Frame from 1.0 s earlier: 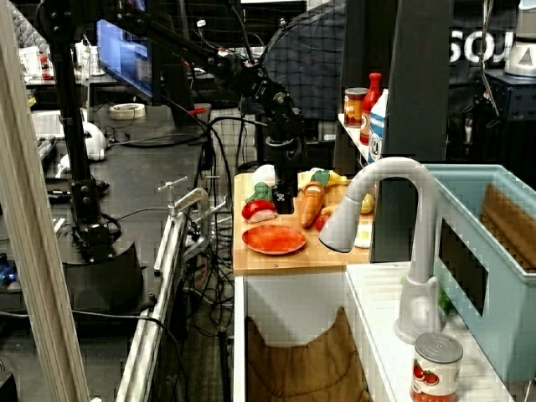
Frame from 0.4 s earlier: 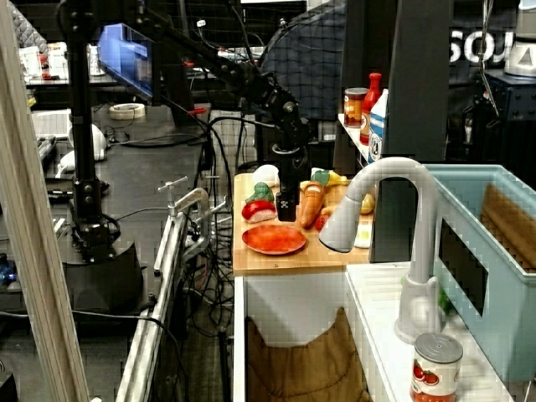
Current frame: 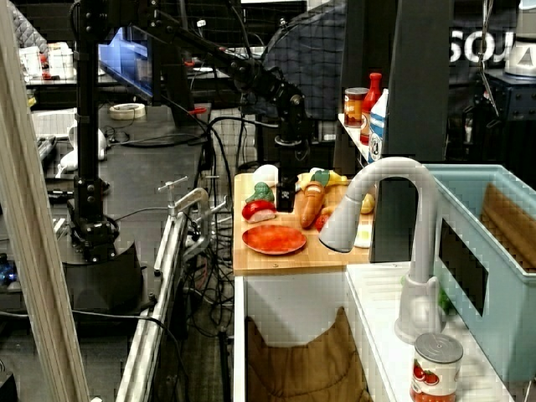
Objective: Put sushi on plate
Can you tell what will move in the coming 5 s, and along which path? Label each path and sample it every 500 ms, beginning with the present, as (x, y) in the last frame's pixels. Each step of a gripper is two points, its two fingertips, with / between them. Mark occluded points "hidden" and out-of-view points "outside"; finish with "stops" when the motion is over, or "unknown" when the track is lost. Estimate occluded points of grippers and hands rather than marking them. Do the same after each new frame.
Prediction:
black robot gripper: (285, 214)/(284, 203) (272, 200)/(271, 190) (265, 187)/(263, 178) (268, 196)/(264, 186) (267, 196)/(262, 185) (266, 195)/(260, 185) (265, 195)/(259, 184) (265, 206)/(253, 195) (265, 211)/(253, 199) (263, 215)/(254, 202) (264, 214)/(257, 204)

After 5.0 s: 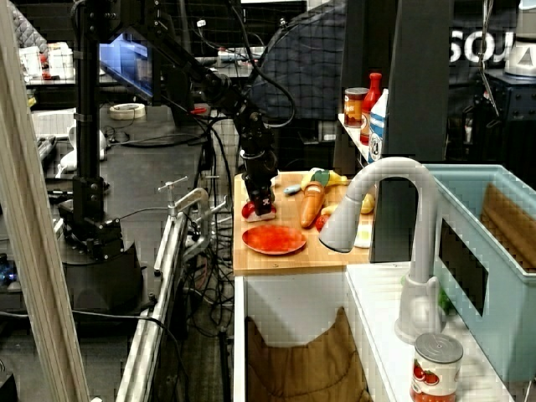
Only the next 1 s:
red and white toy sushi: (259, 210) (264, 207) (270, 192)
black robot gripper: (264, 214)/(257, 204) (269, 210)/(263, 201) (273, 193)/(267, 185)

